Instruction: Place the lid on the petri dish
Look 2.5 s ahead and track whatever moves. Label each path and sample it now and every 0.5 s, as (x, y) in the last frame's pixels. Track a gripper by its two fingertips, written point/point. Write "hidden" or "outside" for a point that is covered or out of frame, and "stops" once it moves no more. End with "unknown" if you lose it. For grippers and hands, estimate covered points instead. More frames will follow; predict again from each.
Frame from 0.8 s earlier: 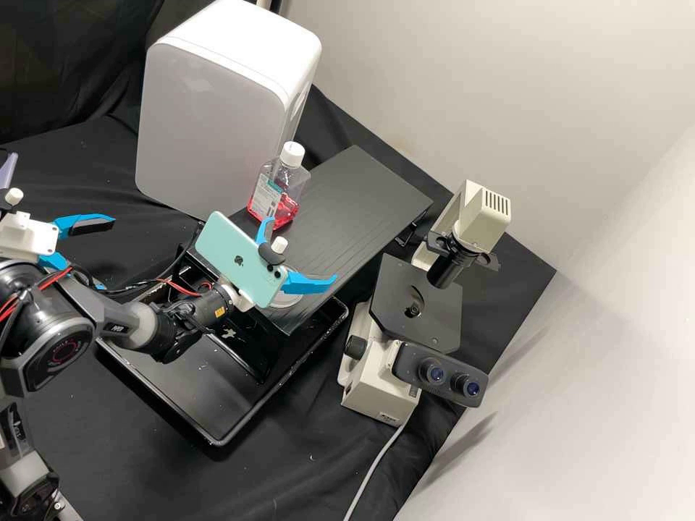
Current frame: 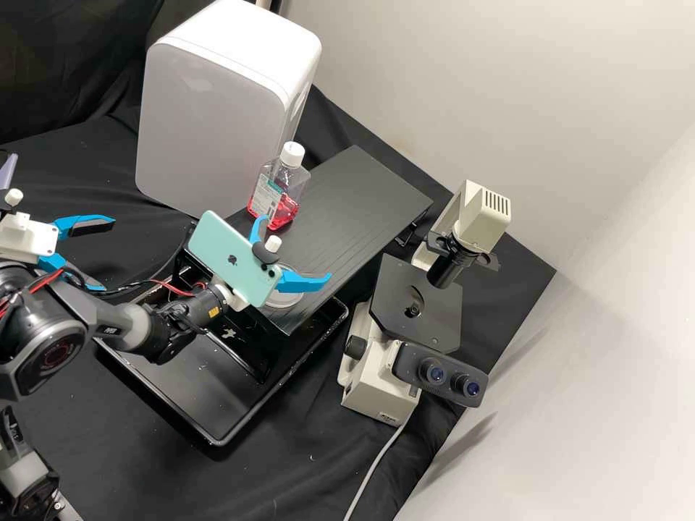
right gripper: (267, 217)/(331, 275) (234, 195)/(307, 247) (213, 208)/(287, 255) (212, 217)/(285, 265) (212, 225)/(285, 273) (214, 229)/(286, 275)

